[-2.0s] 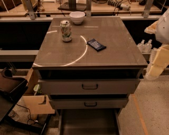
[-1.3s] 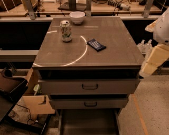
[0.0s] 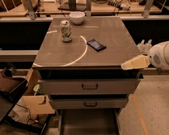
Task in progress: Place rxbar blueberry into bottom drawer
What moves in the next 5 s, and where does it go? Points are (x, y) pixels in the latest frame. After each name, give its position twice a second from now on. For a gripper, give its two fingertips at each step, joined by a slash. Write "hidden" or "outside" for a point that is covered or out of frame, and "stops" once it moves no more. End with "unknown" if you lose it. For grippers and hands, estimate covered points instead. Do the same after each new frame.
white robot gripper with yellow fingers: (122, 67)/(153, 49) (122, 63)/(151, 46) (120, 63)/(146, 46) (111, 63)/(135, 46) (102, 63)/(124, 47) (102, 59)/(122, 41) (101, 58)/(122, 39) (97, 56)/(117, 38) (94, 54)/(113, 37) (93, 52)/(113, 36) (92, 51)/(112, 37)

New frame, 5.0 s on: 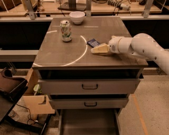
dark blue rxbar blueberry snack bar: (96, 45) (96, 45) (96, 45) (97, 44) (99, 43) (99, 42) (103, 33) (111, 32) (123, 41) (136, 50) (141, 63)
white robot gripper with yellow fingers: (92, 51)/(112, 37) (91, 51)/(112, 38) (90, 51)/(111, 39) (93, 47)/(105, 40) (97, 45)/(103, 40) (97, 43)/(103, 38) (100, 35)/(106, 30) (109, 33)/(116, 28) (123, 42)/(130, 36) (136, 51)/(144, 44) (142, 65)/(149, 58)

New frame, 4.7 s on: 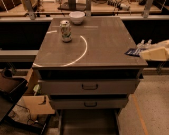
dark blue rxbar blueberry snack bar: (140, 53) (141, 68) (143, 82) (145, 96) (149, 107) (151, 116) (149, 122) (144, 125) (132, 123) (120, 123) (109, 123)
white robot gripper with yellow fingers: (141, 55)/(148, 47) (143, 70)/(150, 63) (146, 86)/(152, 79) (148, 100)/(154, 94) (152, 111)/(156, 104) (154, 120)/(157, 113) (152, 126)/(154, 118) (146, 129)/(147, 121) (134, 127)/(134, 119) (122, 127)/(123, 118) (111, 127)/(111, 118)

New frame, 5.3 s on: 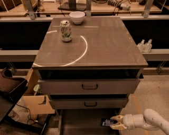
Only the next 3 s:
dark blue rxbar blueberry snack bar: (109, 123) (104, 124) (97, 126) (91, 126) (85, 126) (85, 127) (85, 128)
white robot gripper with yellow fingers: (111, 127)/(111, 118) (106, 128)/(106, 120) (98, 129)/(100, 121) (92, 129)/(93, 121) (86, 129)/(87, 122) (86, 130)/(87, 122) (86, 131)/(86, 123)

